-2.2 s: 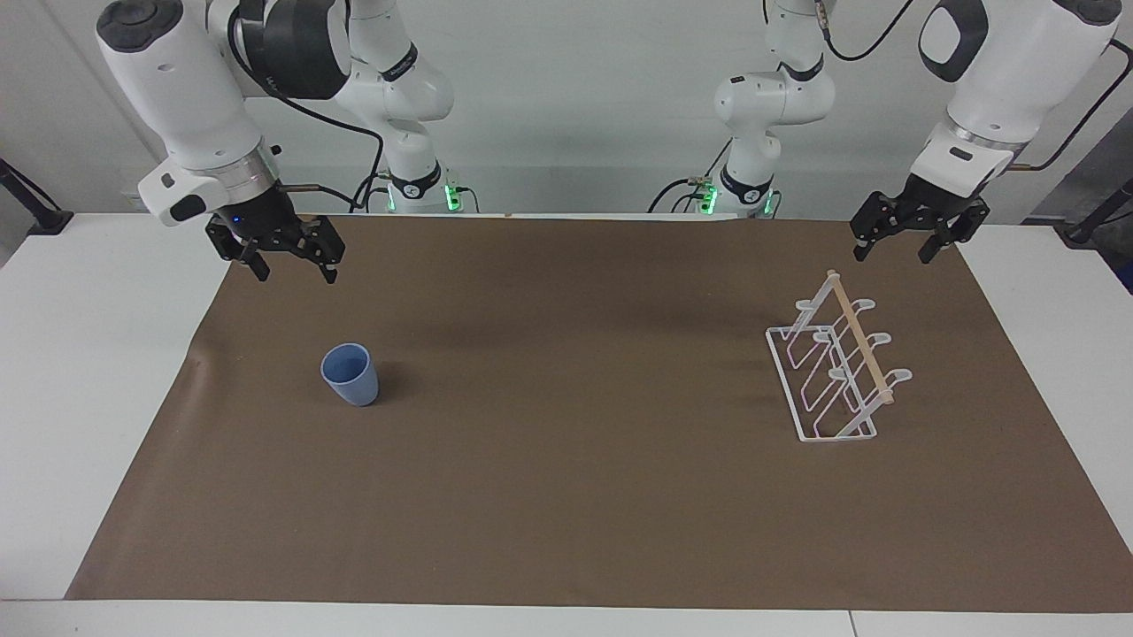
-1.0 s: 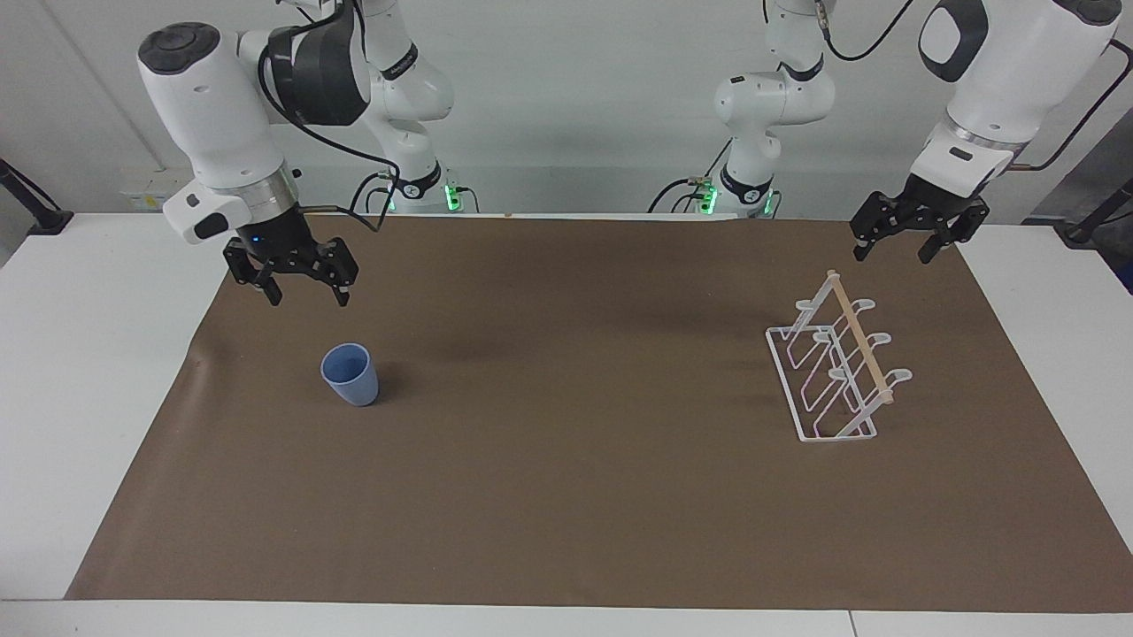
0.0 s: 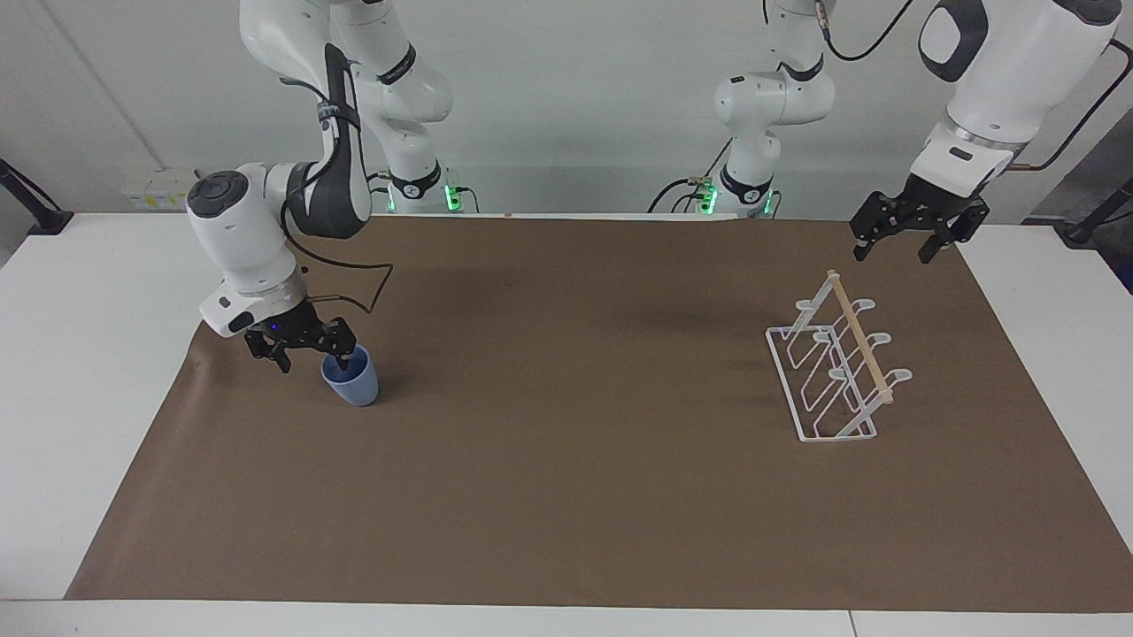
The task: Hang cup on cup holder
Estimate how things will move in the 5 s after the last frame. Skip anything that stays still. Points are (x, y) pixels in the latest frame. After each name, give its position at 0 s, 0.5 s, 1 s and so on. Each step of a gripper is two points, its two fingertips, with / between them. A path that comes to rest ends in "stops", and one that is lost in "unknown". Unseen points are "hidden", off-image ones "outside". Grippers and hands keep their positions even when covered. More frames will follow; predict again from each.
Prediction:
blue plastic cup: (351, 375) (351, 375) (351, 375) (351, 375) (351, 375) (351, 372) (356, 359) (425, 309) (548, 241) (635, 200) (713, 166)
robot's left gripper: (863, 255)/(923, 256) (863, 255)/(923, 256) (863, 255)/(923, 256) (863, 255)/(923, 256) (863, 255)/(923, 256) (863, 255)/(923, 256) (863, 255)/(923, 256) (859, 254)/(919, 256) (834, 256)/(881, 249) (816, 269)/(813, 237) (817, 260)/(791, 218)
robot's right gripper: (290, 371)/(343, 369) (294, 374)/(345, 372) (294, 375)/(345, 373) (308, 378)/(343, 376) (329, 379)/(331, 379) (325, 379)/(328, 379) (333, 353)/(336, 352) (409, 290)/(412, 289) (524, 248)/(527, 246) (610, 214)/(613, 212) (682, 182)/(685, 179)

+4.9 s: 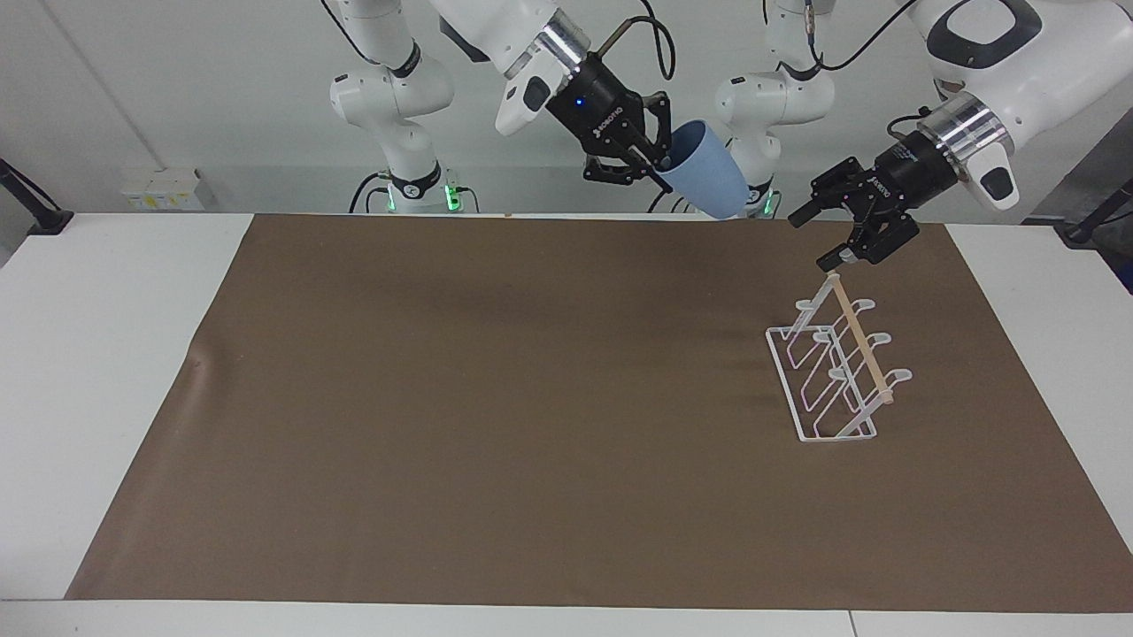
blue plastic cup: (705, 170) (733, 157) (734, 160) (729, 167) (729, 169) (727, 172) (727, 175) (731, 178) (744, 194) (798, 231) (873, 269)
robot's left gripper: (824, 266)/(797, 225) (804, 220)/(781, 180) (795, 187)/(772, 150) (783, 214)/(752, 176) (759, 210)/(733, 172) (751, 209)/(728, 174) (746, 208)/(727, 179) (754, 214)/(736, 186) (787, 240)/(772, 213) (847, 261)/(840, 234) (900, 290)/(901, 262)
robot's right gripper: (669, 188)/(672, 185) (701, 175)/(704, 173) (701, 178)/(704, 175) (697, 183)/(700, 181) (698, 184)/(701, 181) (696, 189)/(699, 187) (695, 191)/(698, 188) (669, 210)/(701, 184) (607, 237)/(660, 200) (462, 280)/(517, 253) (370, 280)/(428, 270)

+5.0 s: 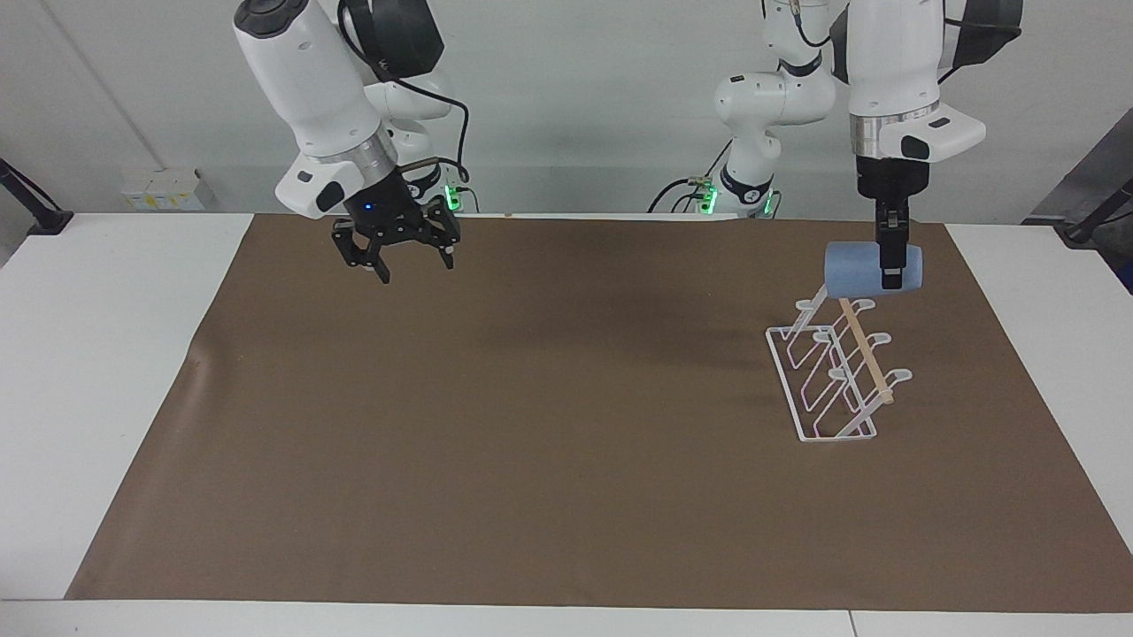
blue plastic cup: (873, 269) (870, 291) (866, 328) (863, 344) (859, 347) (863, 350) (868, 359) (862, 366) (851, 372) (822, 394) (821, 396)
robot's left gripper: (900, 290)/(901, 262) (873, 344)/(888, 311) (876, 360)/(893, 326) (870, 363)/(887, 330) (865, 365)/(883, 332) (879, 367)/(896, 334) (880, 373)/(898, 339) (870, 383)/(888, 350) (865, 385)/(887, 344) (863, 382)/(883, 341) (841, 361)/(875, 329)
robot's right gripper: (370, 280)/(428, 270) (349, 267)/(403, 267) (336, 266)/(394, 269) (332, 258)/(390, 262) (314, 243)/(372, 249) (302, 237)/(360, 245) (288, 237)/(345, 245) stops

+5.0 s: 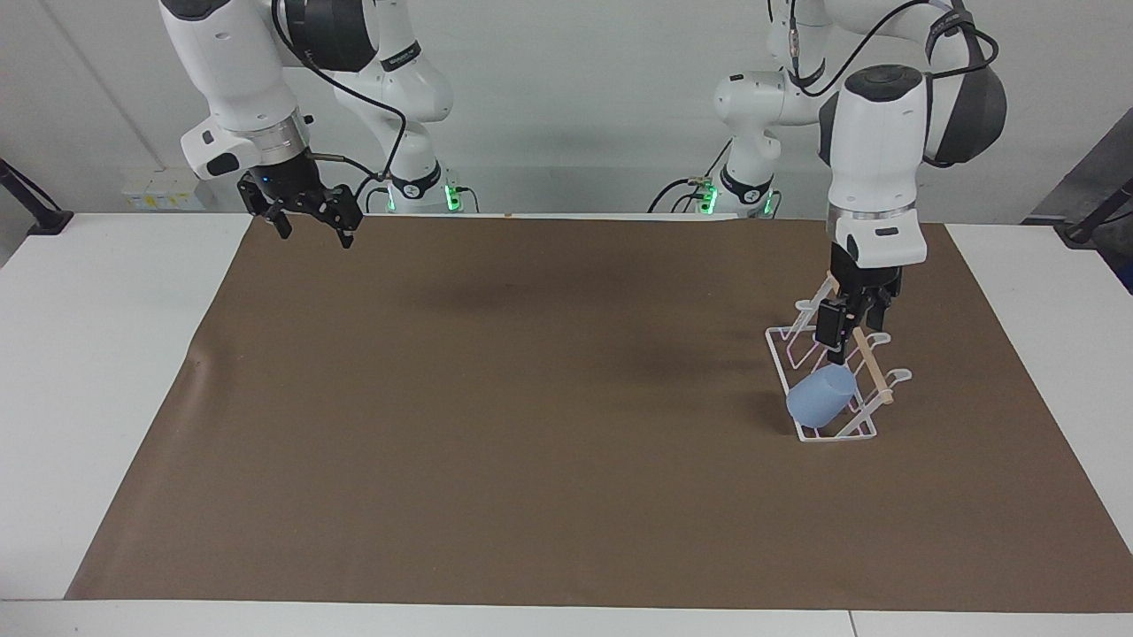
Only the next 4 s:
robot's left gripper: (841, 361)/(875, 329) (833, 307)/(891, 295) (855, 260)/(917, 257) (876, 249)/(939, 246) (873, 242)/(936, 240) stops
robot's right gripper: (288, 237)/(346, 245) (288, 237)/(346, 245) (288, 237)/(346, 245) (288, 237)/(346, 245) (289, 237)/(346, 245) (289, 237)/(346, 245) (289, 237)/(347, 245) (295, 237)/(352, 245) (318, 238)/(374, 242)

